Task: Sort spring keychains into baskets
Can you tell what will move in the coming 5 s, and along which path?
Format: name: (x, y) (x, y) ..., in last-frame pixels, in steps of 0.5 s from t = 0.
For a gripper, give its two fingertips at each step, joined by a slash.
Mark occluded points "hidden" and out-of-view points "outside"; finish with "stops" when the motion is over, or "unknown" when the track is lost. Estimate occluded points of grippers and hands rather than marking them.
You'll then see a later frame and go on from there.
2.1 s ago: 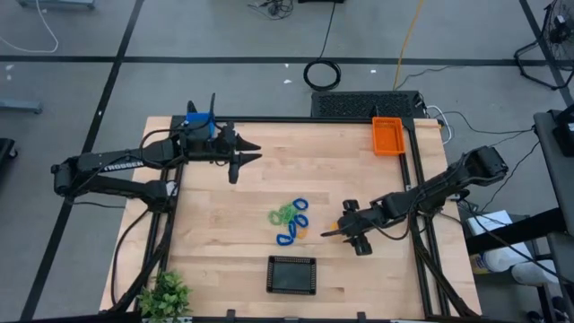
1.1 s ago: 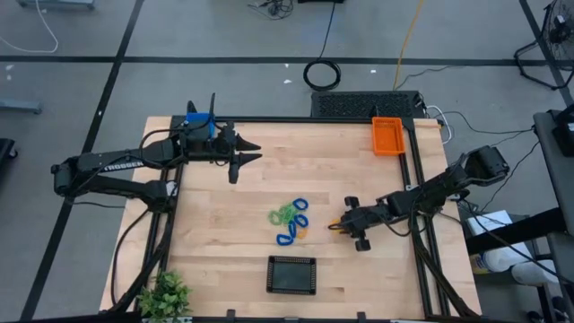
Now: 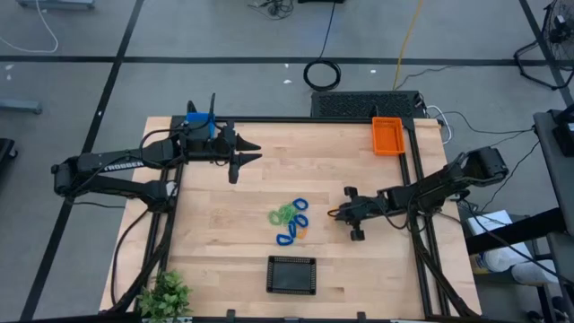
orange spring keychain: (334, 214) (330, 206) (326, 199) (319, 190) (312, 179) (308, 177) (303, 178) stops
robot's left gripper: (261, 148)/(262, 155) (261, 148)/(262, 155) (261, 148)/(262, 155) (261, 148)/(262, 155) (261, 148)/(262, 154) (264, 145)/(265, 151) (283, 163)/(282, 171) (288, 170)/(287, 182) (297, 168)/(295, 185) stops
robot's right gripper: (335, 217)/(335, 217) (330, 210)/(330, 209) (326, 203)/(326, 203) (320, 194)/(320, 194) (314, 182)/(314, 181) (305, 176)/(305, 176) (303, 179)/(303, 179) stops

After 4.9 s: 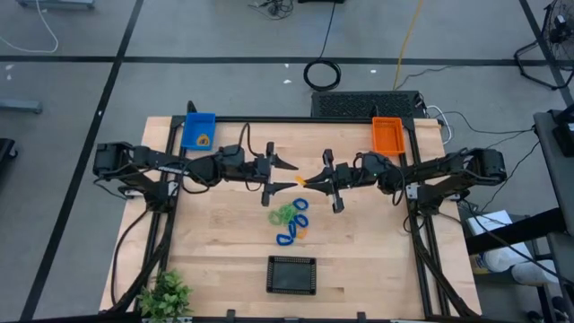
orange spring keychain: (300, 180) (300, 179) (300, 179) (297, 179) (295, 179) (293, 177) (292, 174) (291, 171) (266, 152) (232, 130) hidden
robot's left gripper: (298, 169)/(297, 184) (298, 171)/(297, 183) (298, 171)/(297, 183) (298, 173)/(297, 184) (298, 178)/(297, 183) (296, 178)/(296, 179) (293, 177)/(293, 178) (293, 172)/(293, 173) (270, 150)/(271, 151) (228, 126)/(229, 127) (205, 124)/(206, 125)
robot's right gripper: (303, 183)/(303, 183) (304, 182)/(304, 182) (302, 182)/(302, 181) (296, 182)/(296, 182) (296, 182)/(296, 182) (296, 181)/(295, 179) (298, 182)/(298, 170) (310, 178)/(312, 163) stops

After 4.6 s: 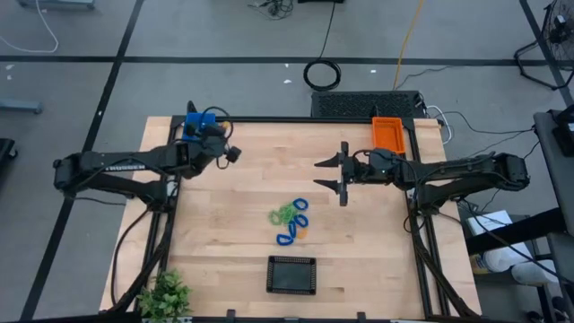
robot's left gripper: (224, 126)/(224, 126) (204, 125)/(204, 125) (199, 126)/(202, 127) (198, 126)/(202, 127) (198, 127)/(201, 127) (193, 128)/(201, 129) (203, 129)/(213, 132) (248, 136)/(252, 143) (253, 141)/(257, 149) stops
robot's right gripper: (314, 179)/(315, 165) (314, 178)/(315, 165) (314, 178)/(315, 165) (314, 178)/(315, 165) (314, 178)/(315, 165) (314, 179)/(315, 165) (314, 179)/(315, 165) (313, 203)/(311, 189) (316, 239)/(310, 227) (309, 244)/(302, 235) (303, 235)/(303, 235)

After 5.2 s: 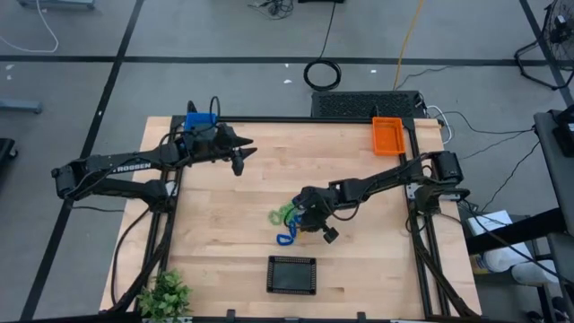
orange spring keychain: (300, 232) (301, 232) (305, 228) (315, 219) (324, 210) hidden hidden (332, 155) hidden hidden hidden
blue spring keychain: (300, 221) (300, 220) hidden hidden (311, 210) stops
robot's right gripper: (300, 231)/(300, 231) (299, 236)/(299, 236) (306, 229)/(306, 229) (321, 222)/(321, 222) (335, 202)/(335, 202) (331, 199)/(331, 196) (331, 193)/(331, 184) (333, 187)/(333, 178) (331, 171)/(332, 162) (332, 166)/(334, 159) (337, 171)/(338, 166)

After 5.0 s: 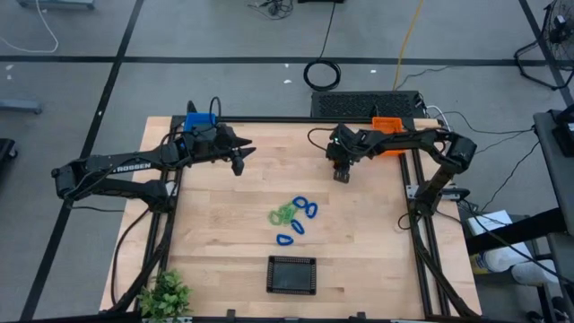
orange spring keychain: hidden hidden (319, 157) (302, 165) (293, 176) (294, 181) stops
robot's left gripper: (252, 142)/(256, 148) (252, 142)/(256, 148) (252, 142)/(256, 148) (253, 141)/(256, 147) (263, 150)/(267, 162) (284, 167)/(283, 185) (292, 173)/(290, 190) (297, 177)/(295, 192) (296, 176)/(295, 187) (296, 182)/(296, 183) (295, 180)/(295, 181)
robot's right gripper: (337, 171)/(338, 166) (335, 166)/(335, 166) (318, 164)/(318, 164) (300, 170)/(300, 170) (294, 182)/(294, 182) (297, 189)/(297, 189) (296, 188)/(296, 187) (296, 188)/(296, 188) (296, 188)/(296, 188) (296, 188)/(296, 188) (296, 186)/(295, 181)

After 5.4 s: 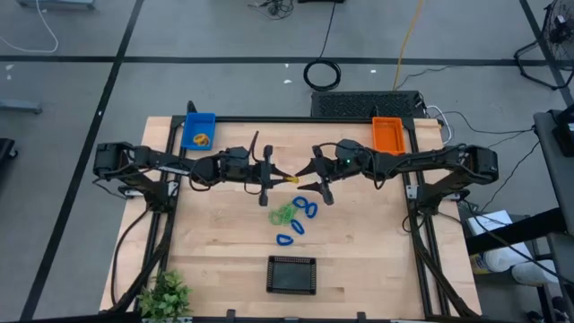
orange spring keychain: (292, 179) (291, 179) (291, 179) (282, 166) (267, 146) (255, 129) hidden hidden hidden hidden hidden
robot's left gripper: (293, 178)/(293, 179) (292, 179)/(292, 180) (292, 178)/(292, 179) (292, 177)/(292, 177) (276, 145)/(276, 146) (247, 121)/(248, 122) (228, 118)/(228, 118) (199, 122)/(199, 122) (200, 127)/(200, 127) (195, 131)/(195, 131) (196, 131)/(197, 131)
robot's right gripper: (297, 187)/(295, 177) (309, 178)/(308, 168) (322, 173)/(322, 162) stops

